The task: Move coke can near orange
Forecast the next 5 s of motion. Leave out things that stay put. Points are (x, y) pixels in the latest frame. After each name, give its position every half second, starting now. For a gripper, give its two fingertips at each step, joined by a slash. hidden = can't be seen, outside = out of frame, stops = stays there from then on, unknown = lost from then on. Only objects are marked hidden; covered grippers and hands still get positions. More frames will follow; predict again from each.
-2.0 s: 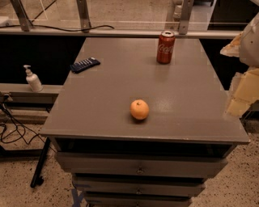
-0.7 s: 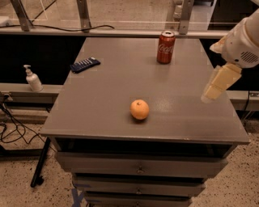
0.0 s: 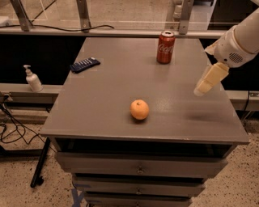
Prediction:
red coke can: (166, 47) (166, 47) (166, 47) (166, 47) (166, 47) (166, 47) (166, 46) (168, 45) (168, 46) (177, 59) (189, 77)
robot gripper: (197, 93)/(206, 50) (189, 87)/(201, 47) (179, 75)/(193, 40) (169, 64)/(187, 33) (163, 59)/(182, 34) (160, 54)/(175, 37) (161, 50)/(167, 42) (163, 49)/(169, 41) (163, 49)/(169, 42) (174, 65)/(178, 55) (185, 84)/(189, 72)

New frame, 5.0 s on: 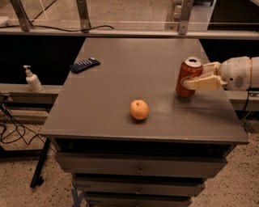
red coke can: (189, 77) (188, 82) (187, 86) (178, 89) (169, 92) (162, 94) (158, 95) stops
robot gripper: (185, 84)/(189, 72) (185, 89)/(188, 76) (185, 95)/(188, 80) (176, 98)/(179, 83) (167, 100)/(170, 85) (160, 102)/(163, 87) (157, 103)/(160, 88) (157, 104)/(160, 88) (160, 108)/(161, 84) (170, 111)/(166, 77) (189, 107)/(180, 66)

